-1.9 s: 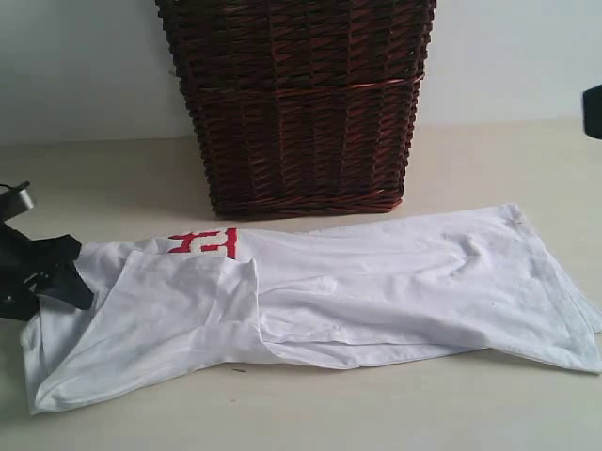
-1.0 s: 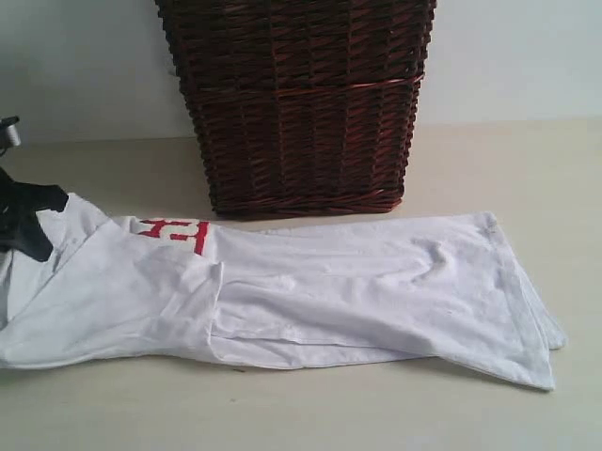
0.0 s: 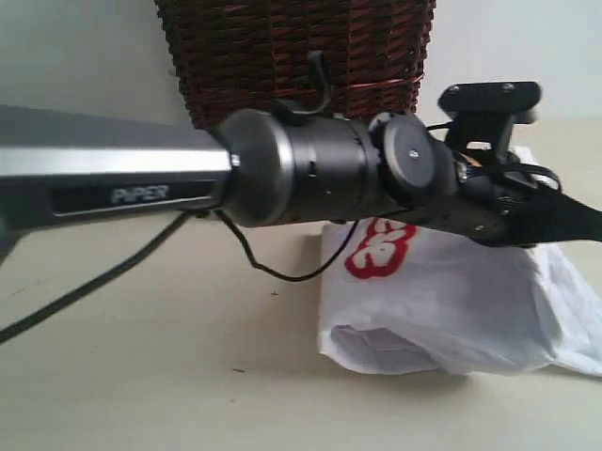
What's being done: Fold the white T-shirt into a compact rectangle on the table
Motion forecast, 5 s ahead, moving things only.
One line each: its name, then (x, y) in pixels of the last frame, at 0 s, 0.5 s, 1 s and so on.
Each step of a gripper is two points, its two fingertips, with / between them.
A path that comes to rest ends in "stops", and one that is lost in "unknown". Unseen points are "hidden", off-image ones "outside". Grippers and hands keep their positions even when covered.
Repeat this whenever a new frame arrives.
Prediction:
white T-shirt with red lettering: (461, 291) (475, 308) (475, 308) (475, 308) (475, 308) (474, 304) (476, 288) (478, 276) (473, 281) (481, 284) (483, 285)
robot's left gripper: (547, 221)/(560, 224) (472, 196)/(528, 208) (366, 152)/(366, 152) (227, 119)/(228, 119) (228, 117)/(229, 117) (230, 120)/(230, 120) (239, 144)/(240, 144) (241, 157)/(242, 157) (233, 201)/(234, 201) (224, 210)/(225, 210) (222, 194)/(222, 194)
robot's right gripper: outside outside outside (565, 297)/outside (568, 315)/outside (579, 319)/(581, 319) (571, 154)/(573, 154) (528, 217)/(550, 215) outside (580, 287)/(580, 287) (576, 249)/(577, 249)

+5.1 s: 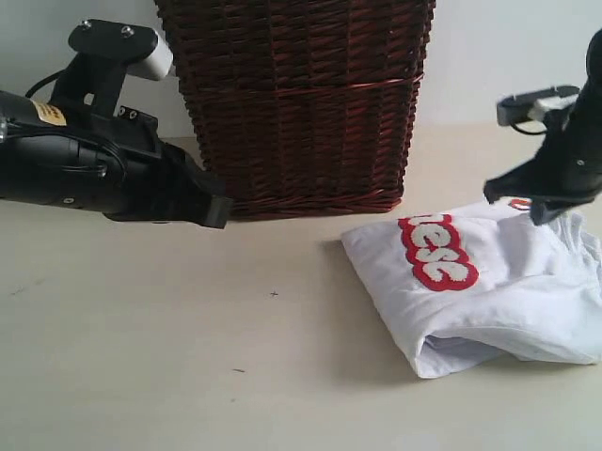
white T-shirt with red lettering: (483, 286) (472, 294) (461, 302) (456, 309) (450, 307) (427, 299) (374, 297) (371, 308) (326, 296) (310, 293) (309, 293)
robot's left gripper: (222, 194)/(222, 194) (177, 151)/(178, 152) (122, 118)/(122, 119) (96, 99)/(97, 99) (75, 82)/(76, 82) (48, 66)/(48, 66) (47, 65)/(48, 65) (47, 65)/(48, 65) (47, 65)/(48, 65) (47, 63)/(47, 63) (42, 54)/(42, 55)
robot's right gripper: (533, 221)/(533, 221) (414, 285)/(414, 285) (409, 280)/(409, 280) (401, 362)/(402, 362) (393, 268)/(393, 268) (372, 301)/(372, 301) (318, 309)/(318, 309) (341, 299)/(341, 299) (377, 296)/(377, 296) (354, 282)/(354, 282) (472, 138)/(473, 138)

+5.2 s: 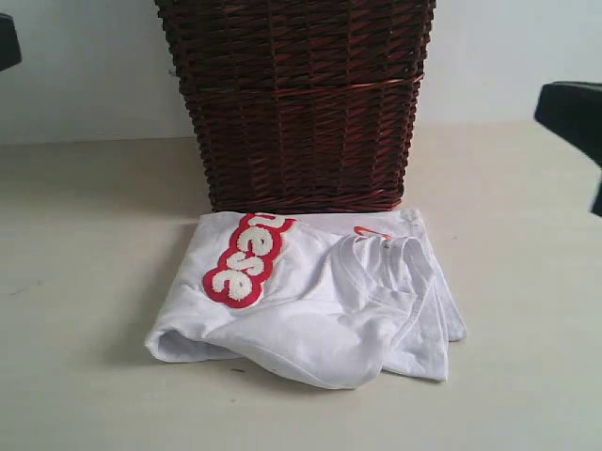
robot's left gripper: (7, 30)/(7, 31) outside outside outside outside outside outside stops
robot's right gripper: (549, 104)/(550, 104) outside outside outside outside outside outside outside outside outside outside

